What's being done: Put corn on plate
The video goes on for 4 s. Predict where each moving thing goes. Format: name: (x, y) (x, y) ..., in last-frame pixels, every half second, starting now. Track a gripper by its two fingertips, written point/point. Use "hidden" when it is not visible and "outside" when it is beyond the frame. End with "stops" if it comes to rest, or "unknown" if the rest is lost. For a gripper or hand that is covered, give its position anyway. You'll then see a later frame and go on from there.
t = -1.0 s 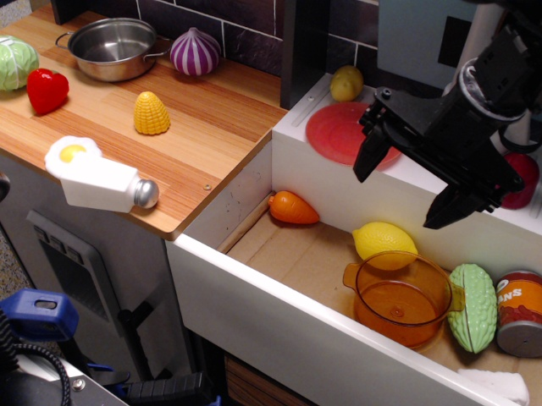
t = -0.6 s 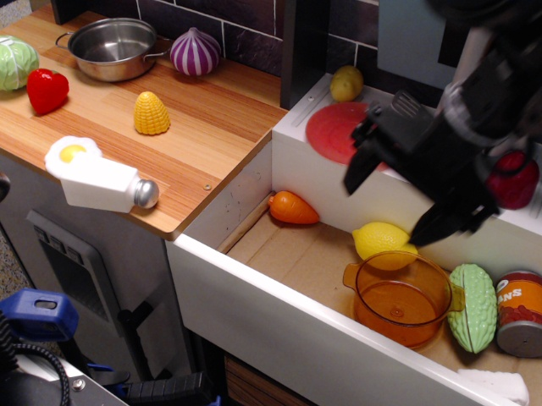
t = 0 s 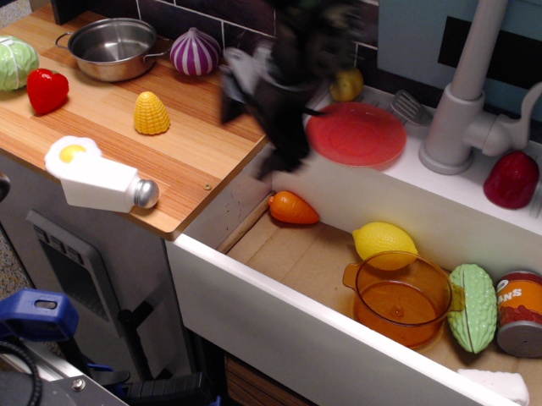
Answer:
yellow toy corn: (152, 113) (152, 113) (152, 113) (152, 113) (152, 113) (152, 114) (154, 117) (175, 116) (282, 98)
black robot gripper: (224, 124)/(258, 178) (145, 52)/(172, 100) (64, 47)/(91, 82) (72, 62)/(101, 98) (106, 70)/(134, 107) (122, 78)/(150, 112) (141, 113)/(167, 143) (163, 116)/(183, 141) (279, 101)/(290, 127)

